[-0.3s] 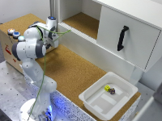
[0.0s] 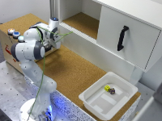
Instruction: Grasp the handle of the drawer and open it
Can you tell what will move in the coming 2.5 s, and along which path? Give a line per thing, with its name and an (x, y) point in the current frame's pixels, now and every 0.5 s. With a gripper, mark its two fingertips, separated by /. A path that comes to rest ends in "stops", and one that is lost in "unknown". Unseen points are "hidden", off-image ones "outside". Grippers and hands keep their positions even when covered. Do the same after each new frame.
wooden drawer with black handle: (42, 50) (44, 51) (45, 53) stops
gripper: (53, 46)/(51, 45) (55, 48)/(54, 46) (57, 49)/(55, 47) (64, 54)/(58, 50) (64, 53)/(57, 49) (61, 52)/(55, 47)

